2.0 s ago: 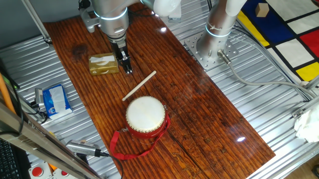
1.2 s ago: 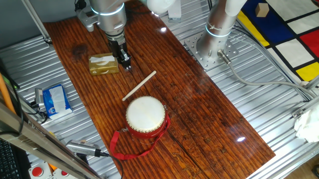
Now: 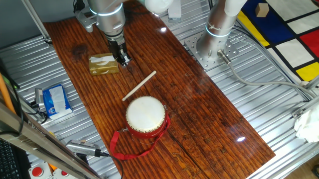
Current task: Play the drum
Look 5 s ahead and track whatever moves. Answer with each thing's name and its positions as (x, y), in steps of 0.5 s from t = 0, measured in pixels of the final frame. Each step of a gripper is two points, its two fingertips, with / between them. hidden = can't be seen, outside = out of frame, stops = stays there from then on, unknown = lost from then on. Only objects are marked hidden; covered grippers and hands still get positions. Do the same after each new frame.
gripper: (123, 66)/(123, 66) (123, 66)/(123, 66) (124, 66)/(124, 66) (123, 68)/(123, 68) (124, 73)/(124, 73) (128, 82)/(128, 82) (130, 85)/(130, 85) (134, 88)/(130, 85) (135, 86)/(132, 83) stops

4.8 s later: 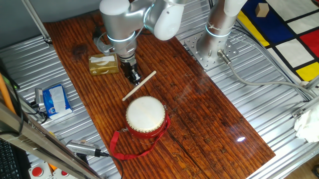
gripper: (135, 86)/(132, 83) (134, 84)/(134, 84) (133, 85)/(133, 85) (133, 85)/(133, 85) (134, 83)/(134, 83) (138, 82)/(138, 82) (143, 82)/(140, 80) (145, 82)/(143, 80) (146, 82)/(143, 80) (146, 83)/(144, 81) (144, 81)/(142, 79)

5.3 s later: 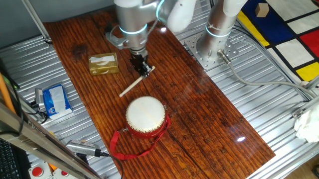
wooden drumstick: (138, 81) (135, 79) (133, 79) (132, 79) (132, 82) (132, 84) (133, 85) (135, 87) (137, 88) stops
gripper: (143, 78)/(142, 76) (142, 75)/(140, 74) (139, 74)/(138, 73) (137, 75)/(135, 74) (136, 76)/(134, 74) (137, 77)/(135, 76) (137, 77)/(135, 76) (137, 77)/(135, 77) (137, 82)/(135, 82) stops

